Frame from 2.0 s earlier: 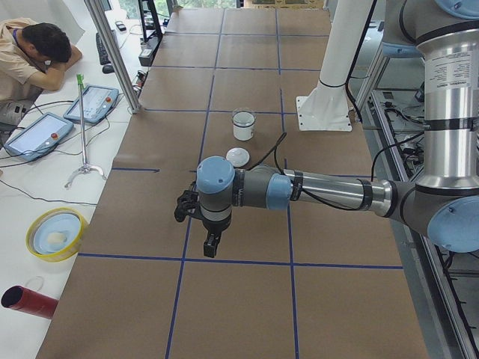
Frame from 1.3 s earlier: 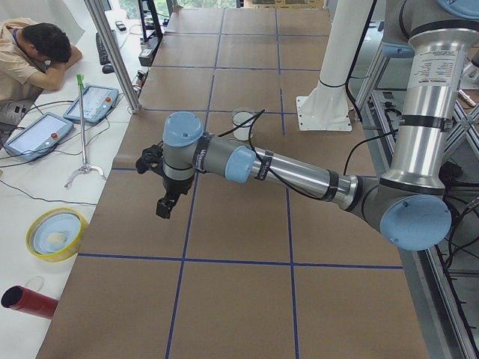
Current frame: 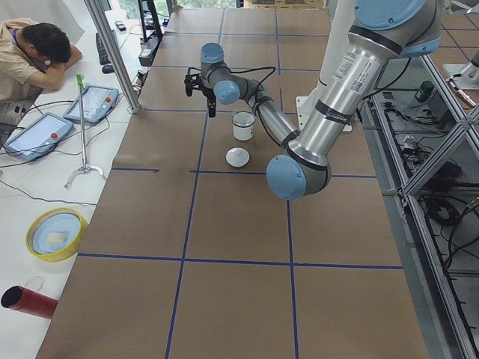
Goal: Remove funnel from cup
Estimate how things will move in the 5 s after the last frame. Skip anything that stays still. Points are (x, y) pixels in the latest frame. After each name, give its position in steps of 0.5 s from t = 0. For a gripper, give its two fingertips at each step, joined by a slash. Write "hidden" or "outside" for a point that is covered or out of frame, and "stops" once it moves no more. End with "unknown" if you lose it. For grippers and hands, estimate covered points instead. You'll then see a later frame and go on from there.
clear glass funnel: (243, 117) (243, 117) (243, 117) (243, 117) (240, 113) (238, 108) (220, 96) (198, 90) (180, 113) (173, 136) (174, 139)
robot's left gripper: (212, 117)/(212, 101) (238, 107)/(235, 94) (246, 113)/(242, 101) (246, 115)/(243, 105) (246, 112)/(246, 110) (240, 104)/(240, 103) (220, 86)/(220, 85) (191, 77)/(190, 76) (169, 107)/(169, 106) (168, 130)/(167, 129) (169, 133)/(169, 132)

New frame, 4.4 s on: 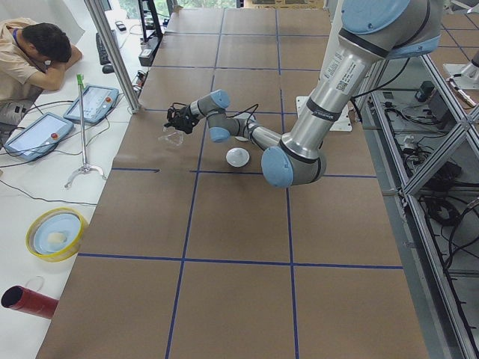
robot's left gripper: (167, 126)/(166, 126) (169, 133)/(169, 132) (174, 136)/(166, 124) (182, 129)/(174, 111) (197, 120)/(194, 104) (213, 130)/(216, 116) (232, 151)/(234, 135) (233, 157)/(232, 142) (235, 156)/(235, 142) (237, 158)/(236, 144) (237, 158)/(237, 146)

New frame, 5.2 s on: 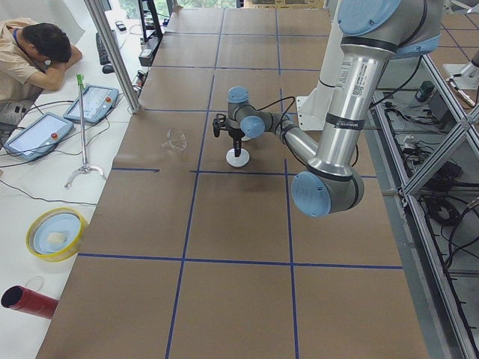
white round lid: (237, 157) (237, 156) (236, 150) (236, 143) (238, 121) (241, 114) (245, 115) stops
robot's left gripper: (237, 157)/(237, 148) (237, 157)/(237, 151) (237, 155)/(237, 150) (236, 142)/(235, 137) (237, 117)/(236, 112) (243, 112)/(242, 107) (246, 114)/(244, 110) (246, 114)/(244, 110) stops

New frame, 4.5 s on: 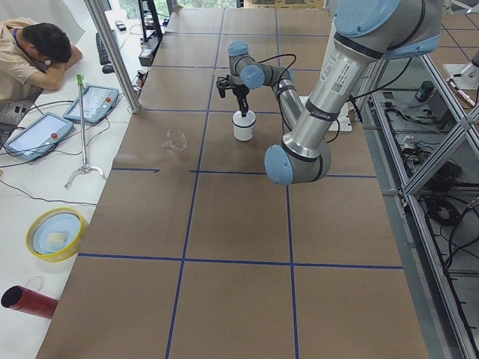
robot's left gripper: (244, 117)/(242, 112) (244, 118)/(242, 113) (241, 117)/(238, 105) (211, 133)/(215, 118) (185, 207)/(195, 186) (210, 262)/(217, 236) (212, 266)/(218, 239) stops

